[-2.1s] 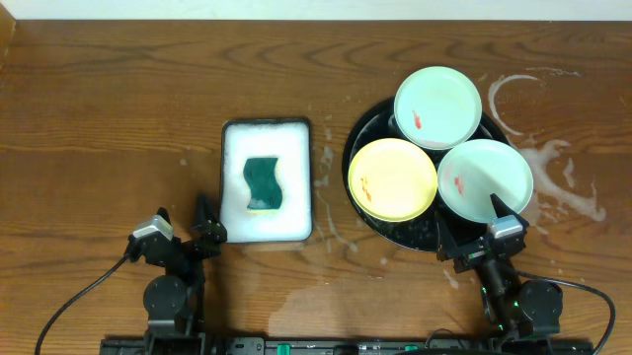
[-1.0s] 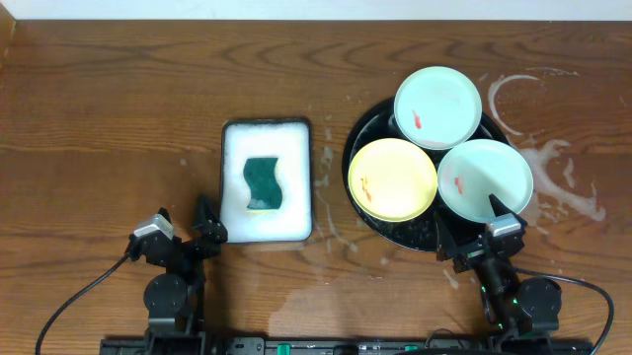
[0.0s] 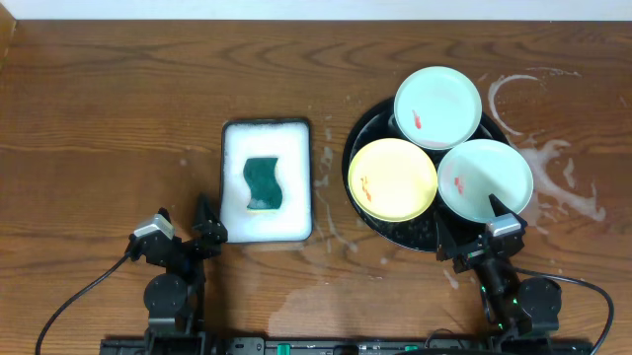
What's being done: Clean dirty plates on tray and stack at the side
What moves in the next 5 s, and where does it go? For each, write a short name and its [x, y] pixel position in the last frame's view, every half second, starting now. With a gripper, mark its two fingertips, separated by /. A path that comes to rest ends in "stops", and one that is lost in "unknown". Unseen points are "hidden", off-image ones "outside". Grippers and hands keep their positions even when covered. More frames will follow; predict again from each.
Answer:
robot's left gripper: [166, 211]/[201, 196] [218, 205]/[242, 201] [205, 208]/[239, 204] [213, 203]/[249, 184] [213, 195]/[249, 178] [230, 177]/[267, 166] [239, 180]/[274, 171] [241, 185]/[273, 177] [245, 188]/[275, 177] [254, 187]/[274, 179] [262, 184]/[265, 183]

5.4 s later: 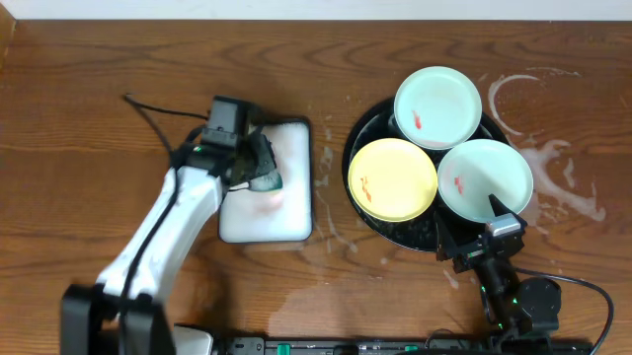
robot's left gripper: [257, 160]/[260, 159] [255, 151]/[258, 150] [254, 163]/[257, 162] [248, 154]/[251, 152] [253, 170]/[256, 169] [254, 156]/[257, 155] [256, 165]/[259, 164] [246, 167]/[249, 165] [244, 152]/[248, 150] [249, 170]/[252, 169] [242, 151]/[245, 150]

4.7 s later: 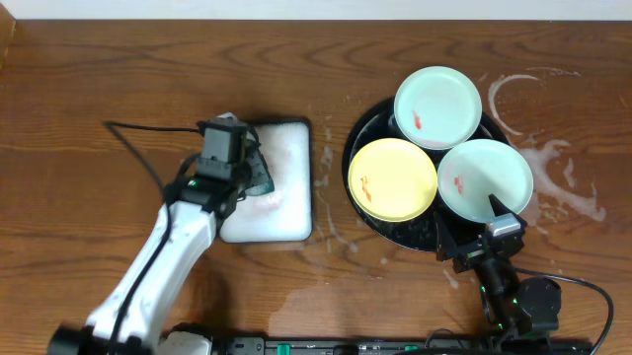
green sponge: [253, 169] [251, 168] [245, 161] [243, 162] [240, 141] [250, 134] [254, 142] [254, 156] [248, 160] [248, 165] [248, 166]
robot's left gripper: [247, 160]/[250, 159] [246, 160]/[249, 159] [238, 153]/[241, 151] [233, 153]/[237, 152] [239, 148]/[242, 147] [244, 124]/[247, 122] [250, 139]/[253, 137] [253, 148]/[255, 146] [244, 154]/[247, 153] [243, 159]/[246, 158] [243, 160]/[246, 159]
robot's right gripper: [436, 212]/[487, 197] [436, 212]/[487, 197] [436, 212]/[487, 197] [436, 212]/[487, 197] [436, 212]/[487, 197] [436, 212]/[487, 197] [436, 212]/[487, 197] [436, 212]/[487, 197] [436, 212]/[487, 197] [436, 212]/[487, 196] [421, 229]/[468, 192]

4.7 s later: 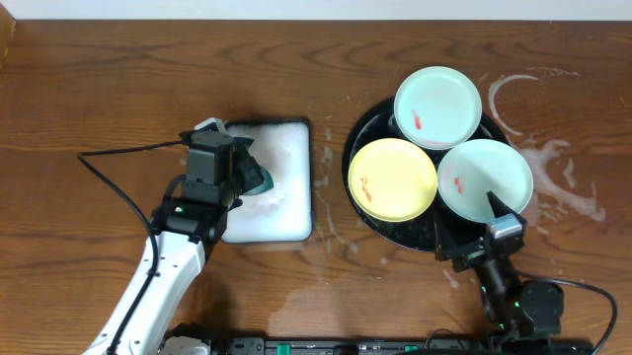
robot's right gripper: [434, 212]/[485, 194] [459, 235]/[522, 199] [582, 193]/outside [461, 120]/[524, 98] [387, 130]/[424, 116] [349, 172]/[398, 159] [332, 181]/[366, 170] [385, 173]/[420, 165] [407, 176]/[430, 171] [406, 168]/[439, 160] [407, 156]/[442, 147]

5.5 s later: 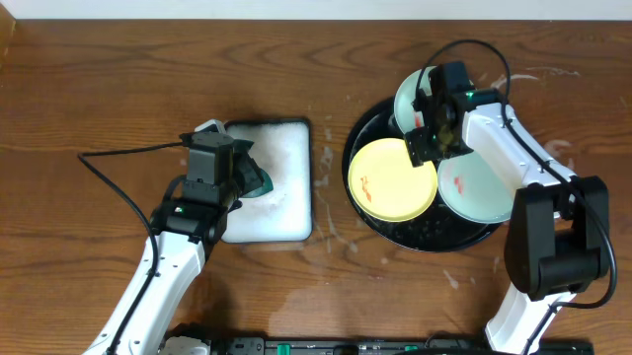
green sponge: [248, 169] [248, 169] [248, 169] [248, 169] [250, 169] [249, 157] [249, 146] [248, 135] [281, 146] [303, 149] [324, 154]
robot's left gripper: [243, 163]/[245, 161] [243, 163]/[245, 161] [243, 163]/[245, 161] [243, 163]/[246, 161] [244, 162]/[247, 160] [248, 154]/[251, 153] [248, 146]/[251, 145] [247, 128]/[250, 127] [284, 137]/[287, 136] [301, 140]/[304, 139] [320, 145]/[323, 145]
robot's right gripper: [412, 157]/[445, 149] [412, 165]/[438, 158] [415, 169]/[430, 165] [422, 167]/[427, 166] [422, 167]/[422, 167] [422, 167]/[422, 167] [422, 167]/[422, 167] [423, 170]/[423, 170] [433, 169]/[433, 169] [435, 166]/[435, 166] [433, 175]/[433, 175]

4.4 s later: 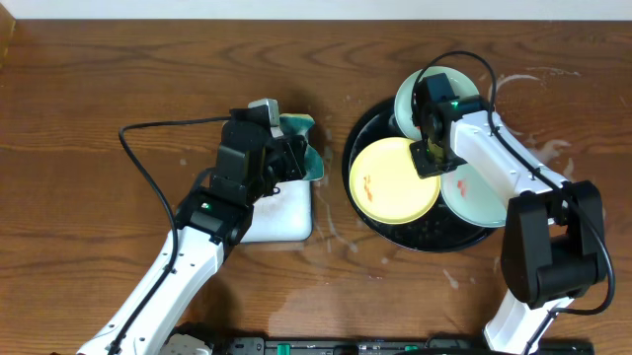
green sponge: [299, 148] [320, 153] [352, 160] [373, 167] [373, 178] [373, 180] [374, 175] [378, 175] [371, 171] [379, 152] [379, 158]
pale green plate: [488, 185] [486, 187] [485, 189] [484, 192] [483, 193] stops
robot's left gripper: [300, 139]/[303, 139] [316, 144]/[319, 143] [351, 153]/[354, 153] [377, 160]/[380, 159] [373, 175]/[376, 174] [375, 167]/[378, 167] [371, 169]/[374, 169] [376, 170]/[379, 169] [363, 170]/[366, 170] [367, 137]/[370, 136] [372, 157]/[375, 156]

